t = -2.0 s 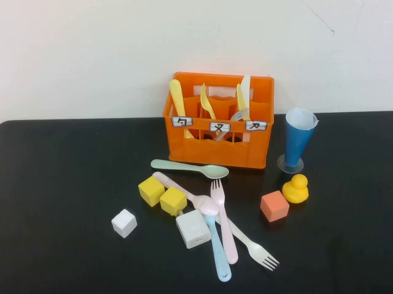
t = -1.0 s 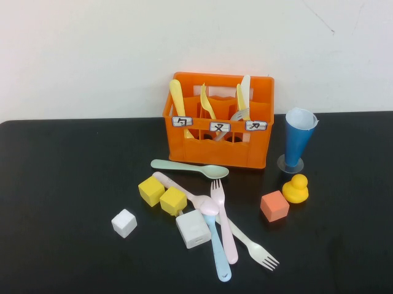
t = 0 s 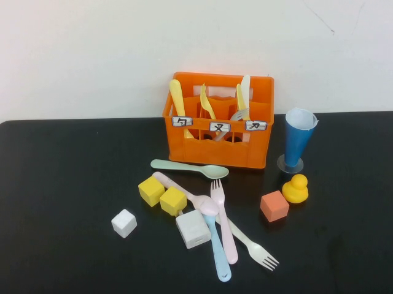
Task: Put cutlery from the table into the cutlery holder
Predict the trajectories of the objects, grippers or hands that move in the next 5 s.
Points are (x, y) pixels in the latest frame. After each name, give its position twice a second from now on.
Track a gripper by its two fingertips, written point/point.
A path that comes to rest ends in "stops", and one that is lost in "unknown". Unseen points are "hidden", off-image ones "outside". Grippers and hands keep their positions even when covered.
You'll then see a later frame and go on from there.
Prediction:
white plastic fork: (241, 236) (241, 236) (241, 236) (241, 236) (241, 236) (241, 236) (243, 235) (243, 233) (236, 183) (230, 133) (225, 94)
pink plastic fork: (224, 222) (224, 222) (224, 222) (224, 222) (224, 222) (224, 222) (225, 221) (225, 224) (228, 232) (230, 239) (233, 246)
light blue plastic fork: (216, 241) (216, 241) (216, 241) (216, 241) (216, 241) (216, 241) (216, 241) (216, 240) (218, 243) (221, 247) (222, 249)
robot's right gripper: outside outside outside outside (287, 232)/(287, 230) (240, 237)/(246, 220) (244, 240)/(252, 224) (240, 240)/(247, 226) (242, 229)/(246, 223) (243, 216)/(249, 211) (227, 73)/(236, 70)

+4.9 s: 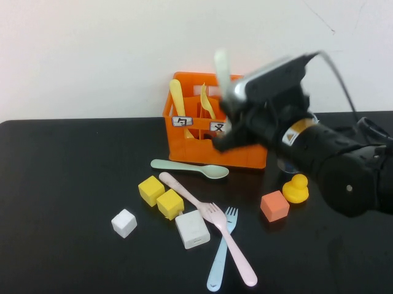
white plastic fork: (225, 93) (224, 98) (223, 102) (222, 107) (225, 112) stops
robot's right gripper: (223, 100)/(231, 96) (222, 59)/(231, 56) (201, 72)/(208, 69) (206, 80)/(222, 73) (217, 53)/(229, 47) (309, 63)/(309, 63) outside outside outside outside outside

